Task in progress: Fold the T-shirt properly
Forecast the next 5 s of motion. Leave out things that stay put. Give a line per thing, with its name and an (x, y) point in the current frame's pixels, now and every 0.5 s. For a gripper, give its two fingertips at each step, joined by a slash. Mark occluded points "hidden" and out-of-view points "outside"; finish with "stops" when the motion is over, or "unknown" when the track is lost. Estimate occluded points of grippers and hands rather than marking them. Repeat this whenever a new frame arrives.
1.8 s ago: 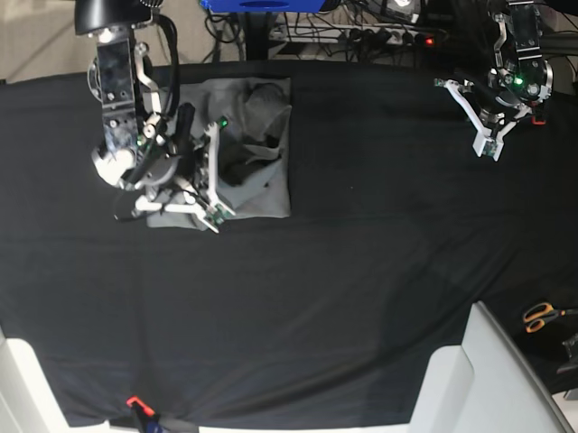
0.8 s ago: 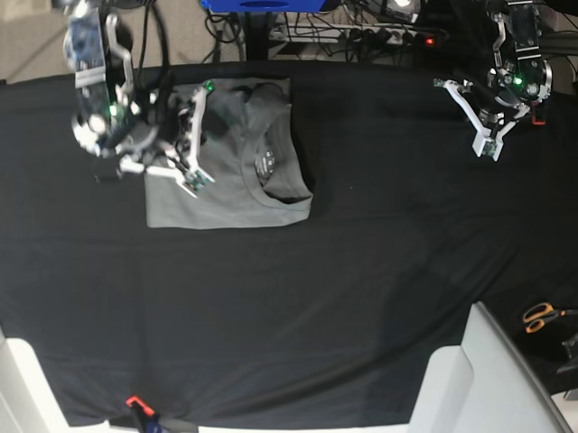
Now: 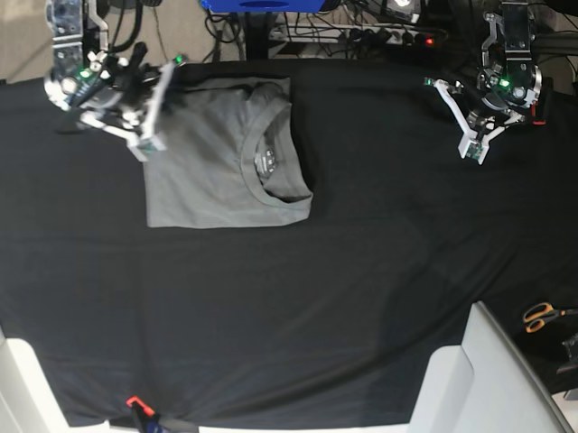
grey T-shirt: (221, 154) (221, 154) (221, 154) (221, 154) (221, 154) (221, 154) (222, 154) (222, 154) (240, 156) (251, 168) (247, 180)
robot's left gripper: (447, 115)/(447, 114) (447, 115)/(447, 115) (446, 115)/(446, 114) (366, 114)/(366, 114) (357, 155)/(316, 129) (310, 151)/(273, 137) (268, 154)/(233, 136) (255, 149)/(251, 148) (285, 163)/(282, 159) (282, 181)/(281, 175) (277, 211)/(279, 205)
robot's right gripper: (161, 112)/(161, 112) (116, 170)/(90, 179) (93, 173)/(62, 175) (98, 143)/(59, 154) (99, 140)/(60, 151) (104, 130)/(67, 140) (104, 132)/(66, 141) (103, 133)/(65, 142) (104, 136)/(66, 145) stops

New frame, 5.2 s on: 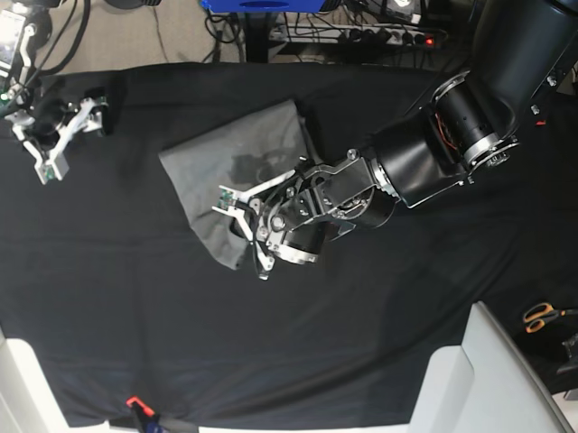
grey T-shirt: (246, 183) (229, 188) (227, 190) (228, 192) (228, 192) (228, 192) (230, 190) (230, 187) (230, 187) (232, 190) (232, 191)
robot's left gripper: (270, 215)/(272, 209) (231, 225)/(233, 219) (231, 225)/(234, 219) (230, 267)/(250, 213) (218, 330)/(228, 270) (261, 145)/(261, 145) (288, 113)/(288, 113) (272, 180)/(272, 180) (280, 223)/(280, 222) (291, 255)/(290, 254) (246, 167)/(246, 166)

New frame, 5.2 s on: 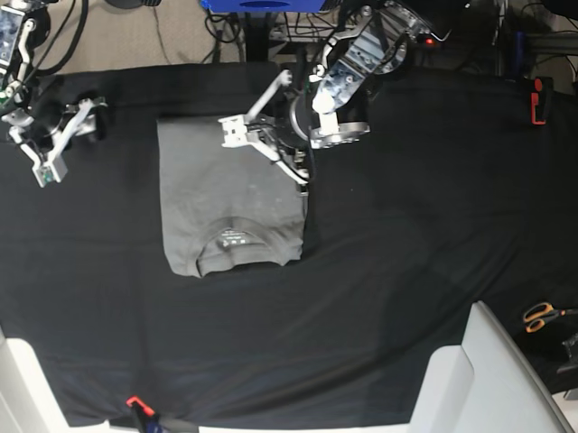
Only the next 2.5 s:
robot's left gripper: (263, 139)/(263, 139) (282, 114)/(282, 114) (415, 117)/(415, 116) (421, 93)/(421, 93) (421, 85)/(421, 85) outside
robot's right gripper: (101, 143)/(73, 150) (86, 147)/(86, 147) (152, 179)/(152, 180) (179, 139)/(179, 139) (144, 145)/(144, 145) (97, 28)/(96, 28)

